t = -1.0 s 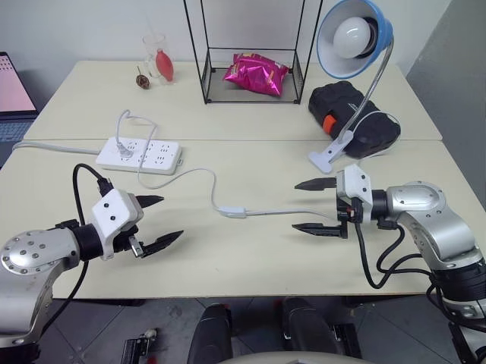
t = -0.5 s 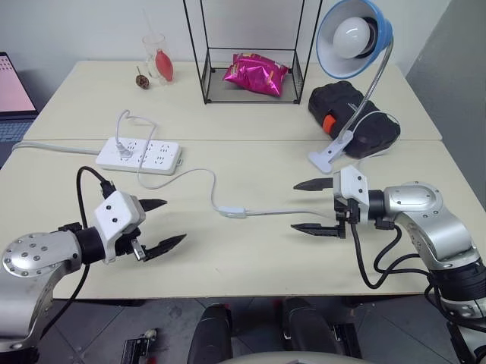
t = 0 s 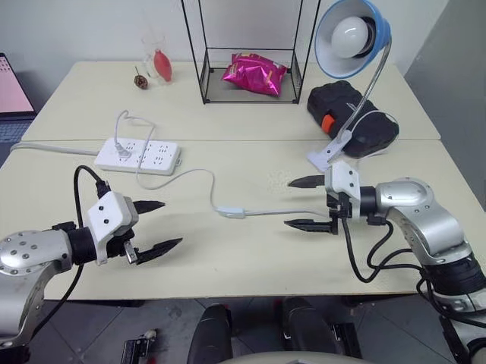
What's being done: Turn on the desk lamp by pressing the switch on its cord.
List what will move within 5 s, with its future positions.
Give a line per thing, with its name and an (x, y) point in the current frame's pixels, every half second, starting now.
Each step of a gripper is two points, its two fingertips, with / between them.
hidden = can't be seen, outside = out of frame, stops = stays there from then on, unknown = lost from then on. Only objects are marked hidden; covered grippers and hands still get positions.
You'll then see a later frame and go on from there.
left gripper: (166, 204)/(183, 238) (170, 203)/(186, 238) (174, 202)/(188, 239) (178, 203)/(191, 240) (186, 198)/(199, 235) (210, 188)/(221, 225) (222, 193)/(230, 226) (225, 197)/(232, 222) (229, 206)/(232, 220) (225, 210)/(227, 222) (209, 208)/(214, 228)
right gripper: (287, 184)/(284, 221) (259, 190)/(255, 223) (239, 196)/(235, 226) (239, 202)/(236, 218) (238, 205)/(237, 215) (236, 207)/(235, 218) (236, 207)/(235, 218) (237, 208)/(235, 218) (238, 208)/(237, 218) (239, 206)/(238, 216) (238, 200)/(237, 210)

